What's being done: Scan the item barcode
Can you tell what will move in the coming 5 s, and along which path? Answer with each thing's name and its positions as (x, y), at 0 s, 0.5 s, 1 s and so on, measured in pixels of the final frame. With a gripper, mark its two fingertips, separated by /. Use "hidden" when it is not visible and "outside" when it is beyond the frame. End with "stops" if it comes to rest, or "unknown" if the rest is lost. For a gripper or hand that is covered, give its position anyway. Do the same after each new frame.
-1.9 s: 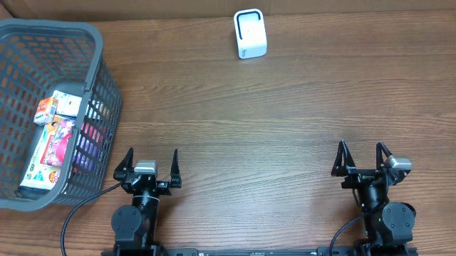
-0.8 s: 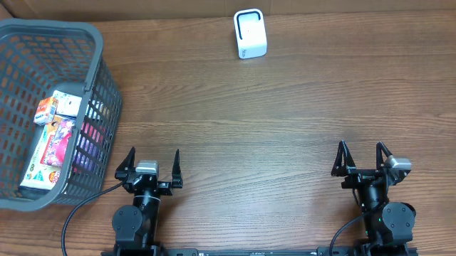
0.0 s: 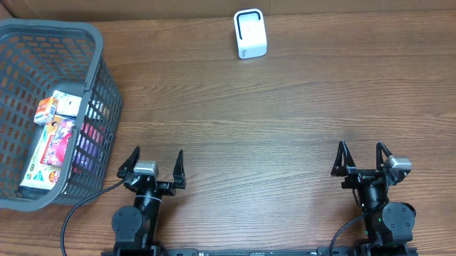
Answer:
robot's left gripper: (141, 148)/(179, 151) (150, 148)/(187, 156) (87, 98)/(139, 94) (12, 93)/(62, 65) outside/(14, 112) (50, 159)/(70, 127) (67, 148)/(67, 148) (24, 120)/(24, 120) (25, 157)/(47, 120) (49, 167)/(68, 135) (60, 172)/(76, 141)

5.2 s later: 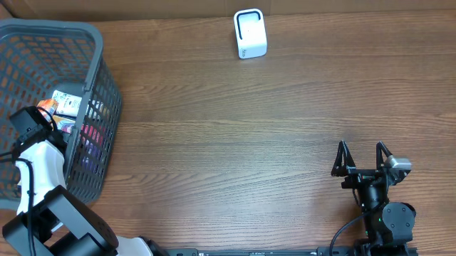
pink and purple packet: (80, 146) (83, 115) (86, 84) (186, 116) (214, 139) stops
pale yellow wipes pack: (48, 152) (48, 152) (48, 152) (48, 152) (48, 152) (48, 152) (48, 152) (48, 152) (48, 152) (33, 128) (18, 103)
small orange tissue pack: (46, 111) hidden hidden (43, 112) (43, 112) (43, 112) (43, 112) (43, 112) (43, 112) (47, 100) (51, 89)
robot's left gripper: (68, 163)/(73, 151) (69, 157)/(69, 157) (15, 90)/(16, 90) (181, 111)/(181, 111) (189, 141)/(211, 135) (144, 66)/(189, 56) outside/(6, 83) (16, 149)/(44, 124) (26, 149)/(63, 138) (48, 150)/(58, 147) (53, 136)/(53, 136)

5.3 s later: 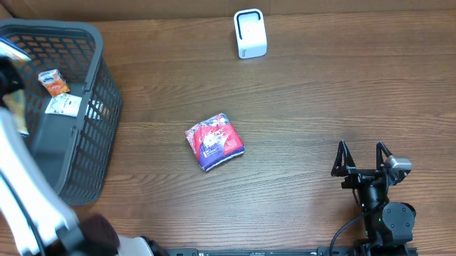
pale yellow wipes pack: (9, 88) (134, 113) (239, 133) (257, 128) (276, 124) (283, 122) stops
white tube with gold cap: (76, 107) (76, 107) (76, 107) (76, 107) (76, 107) (76, 107) (76, 107) (76, 107) (71, 111) (52, 112) (73, 109)
robot's left gripper: outside (150, 79)/(150, 79) (250, 133)/(250, 133) (269, 116)/(271, 117) (238, 93)/(273, 107) outside/(28, 82) (43, 135)/(60, 102) (81, 115)/(98, 88) (88, 123)/(92, 117) (64, 114)/(64, 113) (55, 100)/(56, 98)

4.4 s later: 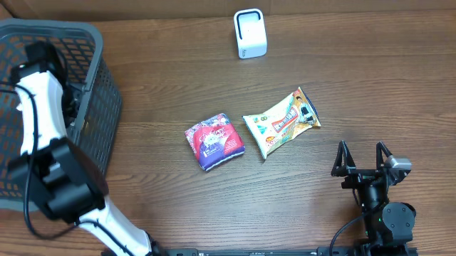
pale yellow wipes pack: (283, 122) (283, 122) (290, 115) (296, 107) (303, 93) stops
white tube with gold cap: (51, 115) (54, 101) (146, 141) (238, 180) (249, 204) (247, 208) stops
robot's left gripper: (74, 120)/(74, 119) (43, 105)/(45, 102) (164, 102)/(166, 100) (259, 116)/(262, 117) (272, 122)/(276, 122) (181, 75)/(222, 69) outside/(24, 78) (16, 111)/(49, 90) (40, 116)/(70, 99) (47, 115)/(75, 97) (51, 117)/(75, 98)

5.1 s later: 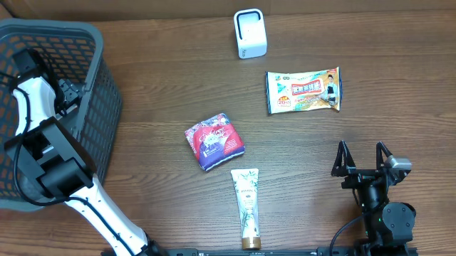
small orange tissue pack: (63, 109) (63, 112) hidden hidden hidden (63, 171) hidden hidden hidden (67, 146) (129, 73)
robot's left gripper: (54, 116)/(74, 100) (56, 120)/(73, 107) (14, 104)/(37, 85) (97, 70)/(124, 58) (27, 104)/(60, 66) (40, 164)/(55, 129) (59, 190)/(74, 158) (57, 191)/(69, 160) (63, 179)/(66, 173) (20, 142)/(21, 141) (143, 69)/(144, 68)

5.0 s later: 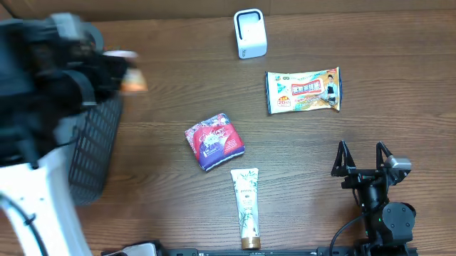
small orange tissue pack: (129, 73) (267, 112) (274, 144) stops
robot's left gripper: (143, 69)/(144, 68) (272, 106)/(273, 106) (262, 125)/(294, 126) (210, 72)/(253, 66) (195, 76)/(239, 69) (183, 70)/(227, 62) (176, 61)/(221, 52) (155, 34)/(206, 27) (142, 38)/(194, 31) (137, 47)/(188, 42) (136, 49)/(187, 44)
robot's right gripper: (342, 142)/(377, 143) (341, 146)/(377, 149) (348, 172)/(388, 168) (315, 255)/(322, 218) (302, 134)/(326, 120) (312, 61)/(343, 35) (306, 93)/(329, 69) (267, 135)/(284, 111) (260, 89)/(278, 57) (268, 137)/(276, 104) (271, 152)/(277, 121)

